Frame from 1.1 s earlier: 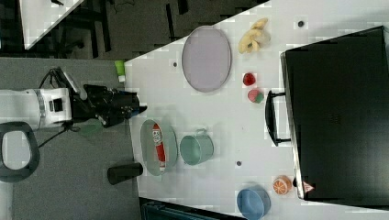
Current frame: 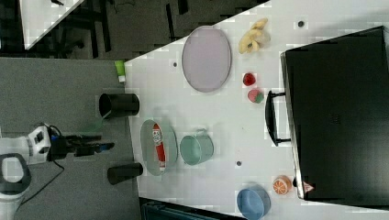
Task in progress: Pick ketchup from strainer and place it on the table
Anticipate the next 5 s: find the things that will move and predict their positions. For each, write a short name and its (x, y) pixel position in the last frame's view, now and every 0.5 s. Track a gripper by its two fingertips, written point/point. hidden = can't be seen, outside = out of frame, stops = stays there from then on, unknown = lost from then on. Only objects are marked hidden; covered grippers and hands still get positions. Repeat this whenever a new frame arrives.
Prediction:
red ketchup bottle: (159, 146) (159, 146) (159, 146) (159, 146) (159, 145) (158, 145) (140, 141) (122, 131) (148, 118) (197, 106) (234, 123)
black robot gripper: (114, 145)/(101, 138) (127, 148)/(115, 146) (142, 149)/(130, 151) (149, 148)/(139, 149) (157, 147)/(147, 148) (164, 146)/(154, 146) (148, 143)/(137, 145) (132, 134)/(119, 138) (156, 125)/(143, 123) (202, 119)/(189, 107) (232, 136)/(220, 119)

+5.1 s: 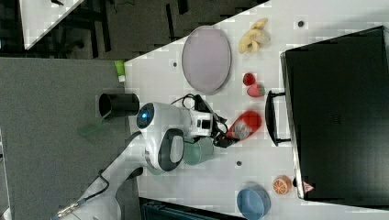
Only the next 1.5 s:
red ketchup bottle: (243, 127) (244, 133) (245, 138) (246, 142)
black robot gripper: (239, 140)/(228, 122) (198, 131)/(186, 113) (157, 123)/(144, 104) (134, 119)/(120, 98)

